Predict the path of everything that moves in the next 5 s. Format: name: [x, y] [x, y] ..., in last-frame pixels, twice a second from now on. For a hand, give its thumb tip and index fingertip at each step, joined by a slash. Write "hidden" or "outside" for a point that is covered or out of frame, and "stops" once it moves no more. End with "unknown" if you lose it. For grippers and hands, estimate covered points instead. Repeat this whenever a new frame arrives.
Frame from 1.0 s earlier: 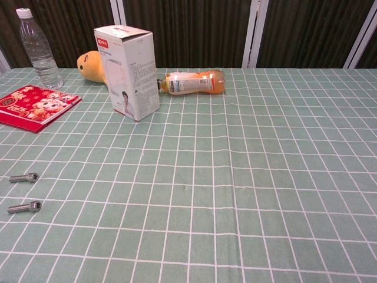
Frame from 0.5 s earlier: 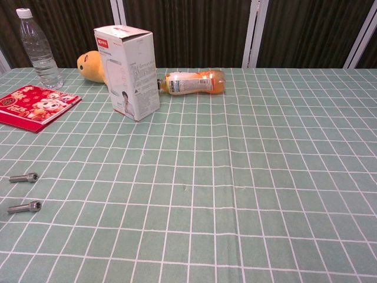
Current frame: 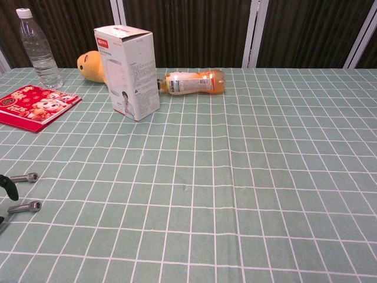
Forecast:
silver socket-head bolt: [25, 208] [25, 208] [26, 206] [28, 205] [29, 201] [37, 199] [41, 198] stops
dark-fingered robot hand: [3, 219]/[15, 199] [6, 219]/[13, 206] [10, 215]/[15, 205] [13, 212]/[15, 203] [12, 205]/[15, 196] [24, 199]/[27, 190] [29, 196]/[43, 175] [7, 185]/[19, 166] [14, 185]/[22, 170] [15, 185]/[19, 175] [17, 181]/[18, 174]

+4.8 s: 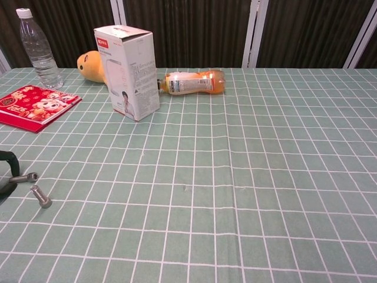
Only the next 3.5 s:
silver socket-head bolt: [24, 178] [28, 175] [31, 172] [23, 173] [19, 178] [20, 183] stops
dark-fingered robot hand: [15, 183]/[16, 176] [19, 178]/[19, 170] [21, 174]/[21, 167] [13, 173]/[14, 165] [8, 177]/[10, 170] [10, 179]/[22, 166] [2, 164]/[16, 142] outside

